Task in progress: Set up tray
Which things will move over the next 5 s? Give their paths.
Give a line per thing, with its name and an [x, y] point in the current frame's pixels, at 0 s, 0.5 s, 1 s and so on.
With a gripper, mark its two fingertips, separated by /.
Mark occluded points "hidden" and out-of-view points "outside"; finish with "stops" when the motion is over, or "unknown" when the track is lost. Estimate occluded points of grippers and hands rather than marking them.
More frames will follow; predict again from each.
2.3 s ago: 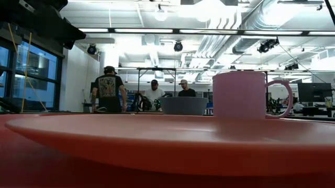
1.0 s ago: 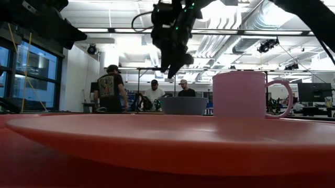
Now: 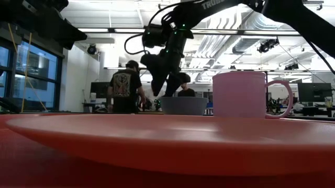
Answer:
gray bowl: [184, 108] [183, 108] [178, 108] [178, 97] [180, 50] [182, 4] [193, 1] [222, 20] [214, 53] [203, 59] [218, 62]
robot's right gripper: [155, 97]/[165, 100] [159, 105]/[166, 106] [162, 104]/[162, 105] [163, 84]/[163, 84] [172, 24]/[172, 24] outside outside outside [191, 5]/[191, 5] [177, 15]/[177, 15] [182, 0]/[182, 1]

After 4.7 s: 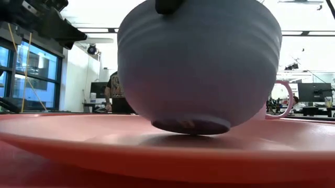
gray bowl: [199, 62] [231, 62] [252, 62] [261, 72] [266, 79] stops
coral plate: [184, 146] [204, 149] [220, 149] [225, 148] stops
robot's right gripper: [172, 17]/[173, 17] outside [256, 8]/[256, 8] [256, 24]/[255, 41] outside/[243, 25] outside outside outside outside outside outside

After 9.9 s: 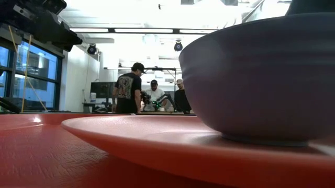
pale green cloth napkin: [311, 25] [268, 18] [218, 11] [169, 4] [115, 24] [90, 53] [86, 81] [76, 86] [67, 86] [62, 81] [60, 79]
robot's right gripper: outside outside outside outside outside [110, 2]/[110, 2] [87, 32]/[87, 32] [72, 18]/[72, 18] [102, 49]/[102, 49] [82, 28]/[82, 28] [70, 5]/[70, 5]

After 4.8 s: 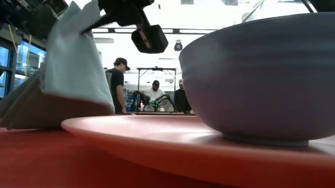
pale green cloth napkin: [60, 78] [59, 80] [57, 82] stops
robot's left gripper: [78, 38]/[74, 35] [78, 38]/[75, 35] [77, 38]/[74, 35] [79, 31]/[75, 27] [76, 30]/[73, 25] [34, 7]/outside outside [52, 41]/[41, 41] [52, 41]/[35, 41] [89, 31]/[46, 31] [90, 50]/[44, 49]
robot's right gripper: [79, 23]/[79, 24] [68, 3]/[72, 10] outside/[76, 22] [87, 2]/[99, 23] outside [194, 23]/[194, 23] [202, 49]/[202, 49] [196, 42]/[196, 42] [200, 39]/[200, 39] stops

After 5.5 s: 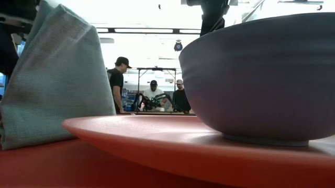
gray bowl: [266, 79] [265, 80] [260, 80] [243, 82] stops
coral plate: [225, 147] [224, 147] [220, 145] [204, 136] stops
pale green cloth napkin: [55, 84] [52, 87] [34, 102] [26, 122] [25, 128] [25, 131] stops
robot's left gripper: [75, 76]/[25, 78] [73, 105]/[27, 117] [37, 125]/[21, 131] [45, 113]/[44, 113] [53, 91]/[31, 101] [65, 56]/[54, 63] [62, 39]/[61, 39] [20, 52]/[20, 52] [9, 73]/[9, 72] outside outside
robot's right gripper: [202, 39]/[202, 39] [202, 39]/[202, 39] [202, 39]/[202, 39] [202, 39]/[202, 39] [202, 39]/[202, 39] [202, 39]/[202, 39] [200, 38]/[200, 38] [186, 25]/[186, 25] [154, 25]/[154, 25] [119, 45]/[119, 45] [104, 57]/[104, 57]

